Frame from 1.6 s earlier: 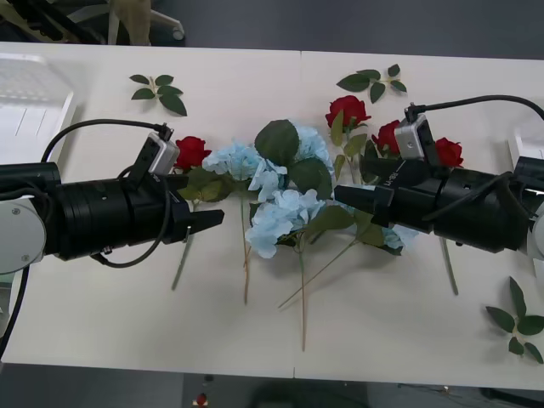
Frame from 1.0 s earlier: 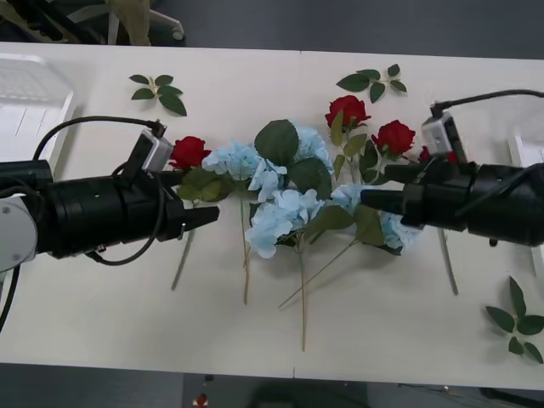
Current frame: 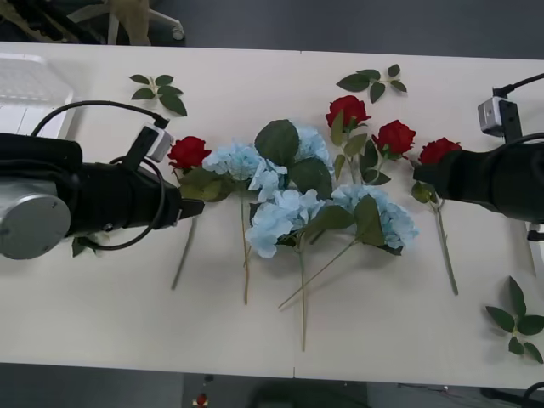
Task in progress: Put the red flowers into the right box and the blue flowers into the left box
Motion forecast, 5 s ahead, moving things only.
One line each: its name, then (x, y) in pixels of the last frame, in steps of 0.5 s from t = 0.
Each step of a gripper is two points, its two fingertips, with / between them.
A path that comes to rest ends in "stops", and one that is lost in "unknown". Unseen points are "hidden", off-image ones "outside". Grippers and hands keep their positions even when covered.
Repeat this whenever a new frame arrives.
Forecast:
red rose: (189, 196) (189, 196) (189, 196) (189, 196) (189, 196) (189, 194) (173, 187) (156, 151) (179, 76) (218, 43) (250, 53)
red rose: (439, 199) (439, 199) (439, 199) (439, 199) (439, 199) (439, 199) (438, 199) (437, 200) (434, 201) (441, 200) (492, 138)
left gripper: (204, 207)/(176, 190) (208, 223)/(179, 205) (211, 234)/(181, 216) (212, 237)/(181, 219) (210, 239)/(181, 222) (196, 231)/(187, 225) (170, 220)/(166, 217) (152, 187)/(149, 184) (186, 133)/(184, 128) (226, 112)/(223, 106) (252, 122)/(249, 115)
right gripper: (414, 175)/(430, 167) (427, 175)/(442, 166) (432, 177)/(449, 167) (428, 183)/(446, 173) (423, 184)/(445, 176) (424, 184)/(447, 177) (425, 190)/(447, 183) (425, 194)/(441, 189) (427, 197)/(433, 195) (435, 192)/(441, 190) (485, 145)/(490, 142)

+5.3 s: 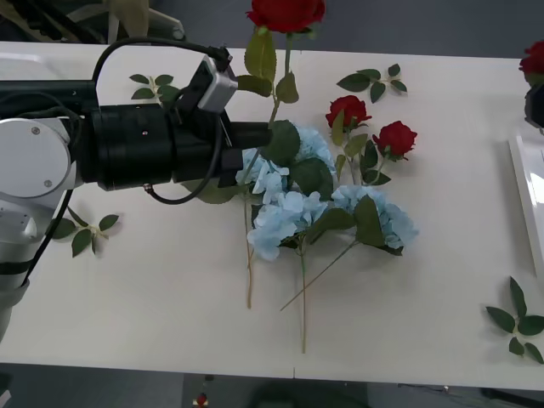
right gripper: (533, 120)/(538, 116) outside outside outside outside outside outside outside (501, 150)/(522, 126) (439, 160)/(468, 133) (382, 173)/(417, 143)

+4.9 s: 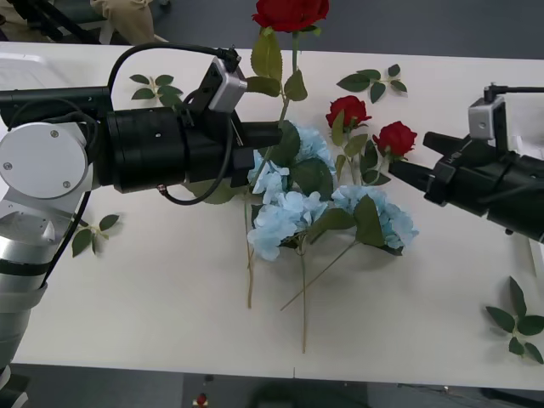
red rose: (285, 70) (285, 70) (285, 70) (285, 70) (285, 70) (285, 70) (285, 70) (285, 70) (290, 70) (304, 70) (317, 70)
left gripper: (281, 135)/(279, 127) (281, 135)/(279, 127) (281, 135)/(279, 127) (281, 135)/(279, 127) (281, 135)/(279, 127) (281, 135)/(279, 127) (281, 135)/(279, 127) (281, 135)/(279, 127) (283, 140)/(276, 124) (289, 152)/(269, 117) (294, 164)/(263, 109)
right gripper: (389, 167)/(424, 139) (354, 194)/(387, 160) (321, 204)/(355, 167) (289, 203)/(325, 166) (264, 201)/(301, 166) (241, 199)/(278, 167) (245, 190)/(265, 169) (250, 181)/(254, 175) (256, 181)/(260, 175) (270, 182)/(274, 176) (284, 182)/(288, 176)

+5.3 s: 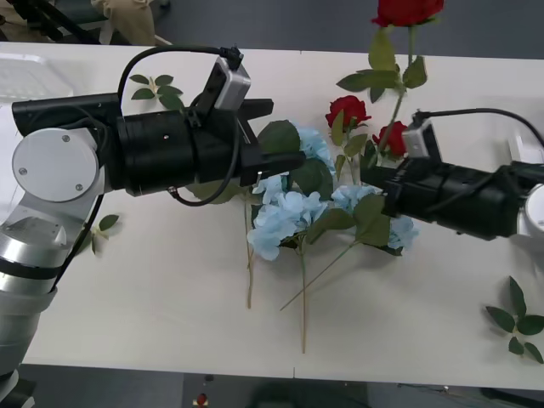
red rose: (397, 66) (501, 50) (539, 55) hidden hidden hidden hidden hidden hidden hidden hidden
blue hydrangea: (241, 198) (241, 198) (241, 198) (241, 198) (241, 198) (241, 198) (241, 198) (240, 197) (242, 191) (183, 171) (82, 142)
left gripper: (305, 159)/(273, 106) (266, 184)/(242, 132) (248, 186)/(214, 155) (245, 188)/(214, 169) (241, 205)/(216, 185) (254, 220)/(229, 201) (260, 223)/(234, 207) (256, 220)/(237, 209) (242, 214)/(234, 208) outside outside
right gripper: (361, 177)/(365, 172) (463, 176)/(466, 170) (524, 184)/(527, 178) outside outside outside outside outside outside outside outside

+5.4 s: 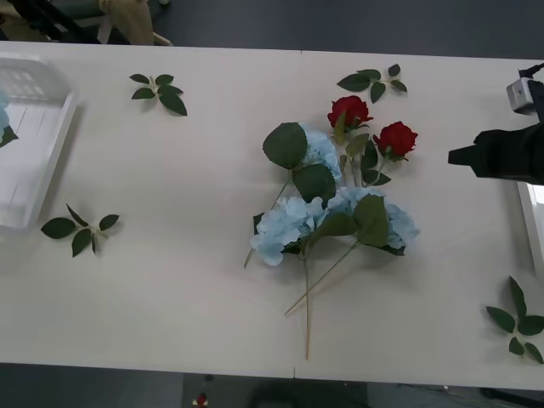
red rose: (374, 168) (374, 168) (374, 168) (374, 168) (374, 168) (374, 168) (373, 168) (369, 169) (366, 168) (368, 163) (374, 155)
blue hydrangea: (2, 119) hidden (4, 144) stops
left gripper: outside outside outside outside (146, 115)/(120, 97) (215, 114)/(190, 98) (265, 138)/(241, 122) (290, 171)/(265, 155) (298, 192)/(272, 176) (291, 201)/(267, 186) (281, 203)/(261, 190)
right gripper: (449, 158)/(475, 141) (388, 160)/(408, 141) (357, 153)/(376, 135) (352, 147)/(372, 130) (362, 154)/(383, 138) (363, 163)/(384, 149) (365, 169)/(386, 157) (364, 169)/(378, 161) (364, 166)/(371, 161) (367, 163)/(374, 159) (374, 158)/(380, 154)

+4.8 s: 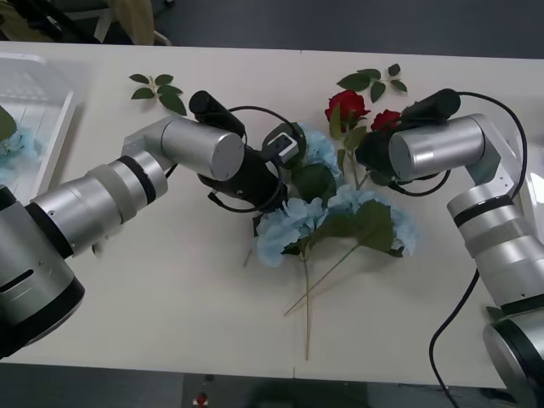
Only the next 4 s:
red rose: (370, 160) (381, 148) (392, 137) (403, 132) (411, 148) hidden hidden hidden hidden
red rose: (348, 148) (345, 155) (343, 162) (339, 170) (330, 176) stops
blue hydrangea: (300, 174) (291, 170) (282, 166) (245, 145) (120, 81) (72, 104) (24, 127) (3, 134) (2, 133)
blue hydrangea: (366, 232) (375, 239) (384, 245) (393, 251) (407, 250) (436, 249) (465, 248) (477, 247) (477, 247)
left gripper: (286, 207)/(264, 191) (273, 199)/(256, 188) (259, 191)/(249, 185) (215, 167)/(211, 164) (86, 96)/(82, 92) outside outside outside (87, 139)/(66, 108)
right gripper: (370, 161)/(376, 157) (380, 152)/(386, 148) (390, 143)/(396, 139) (400, 141)/(406, 138) (411, 164)/(416, 161) outside outside outside outside

